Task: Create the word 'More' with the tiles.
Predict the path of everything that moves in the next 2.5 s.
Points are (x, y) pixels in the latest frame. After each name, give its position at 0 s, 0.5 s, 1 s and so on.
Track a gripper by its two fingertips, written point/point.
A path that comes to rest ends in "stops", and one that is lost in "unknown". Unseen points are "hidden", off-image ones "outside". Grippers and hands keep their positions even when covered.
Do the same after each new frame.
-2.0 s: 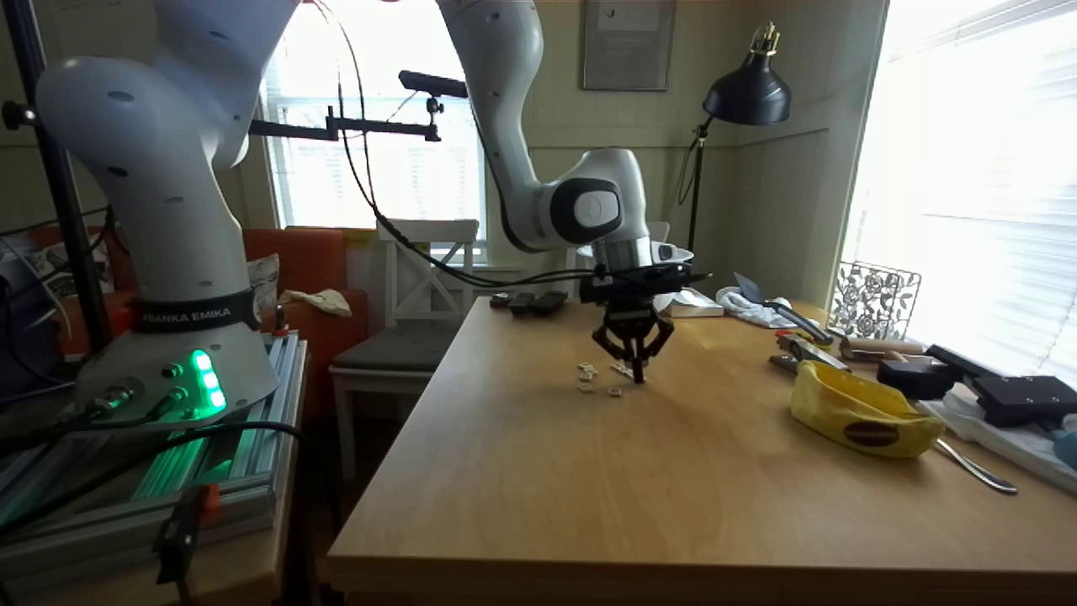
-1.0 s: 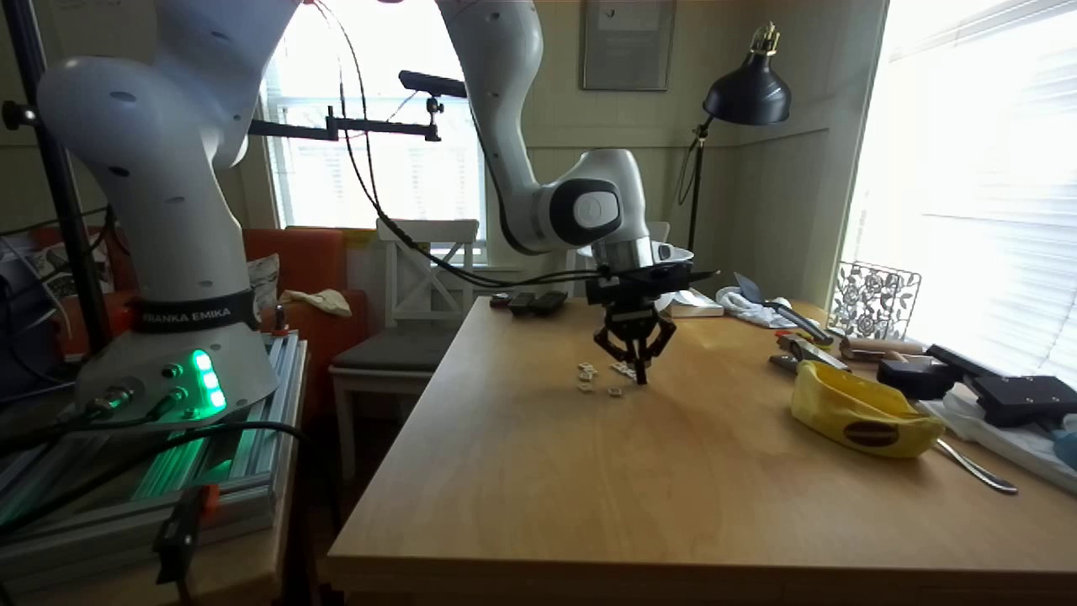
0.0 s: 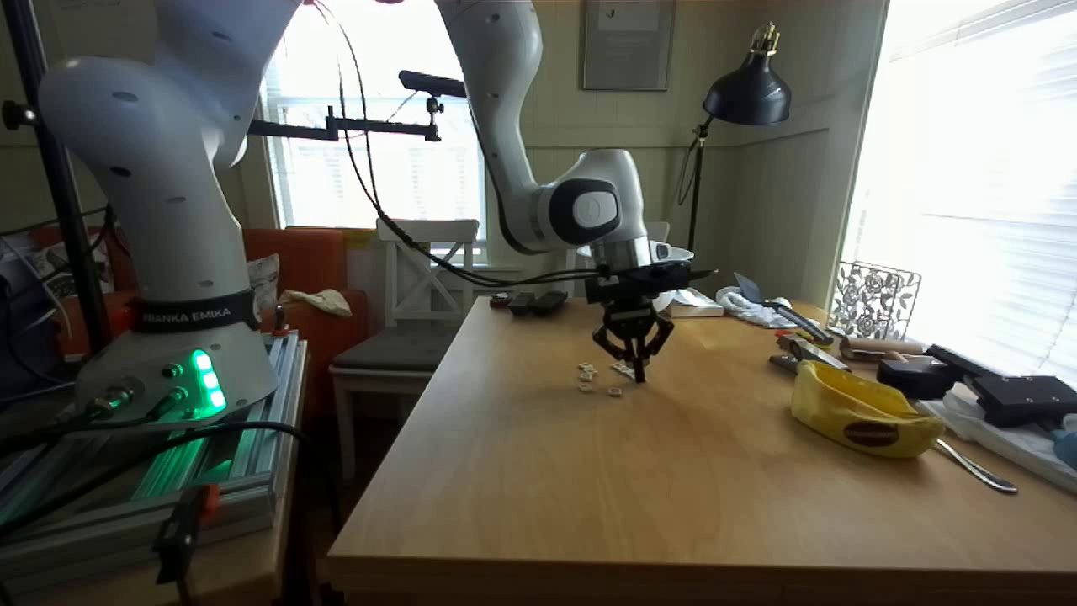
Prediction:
gripper: (641, 380)/(641, 380) (642, 379)/(641, 380) (640, 374)/(640, 374) (632, 358)/(631, 358) (627, 338)/(618, 339) (635, 328)/(601, 327)

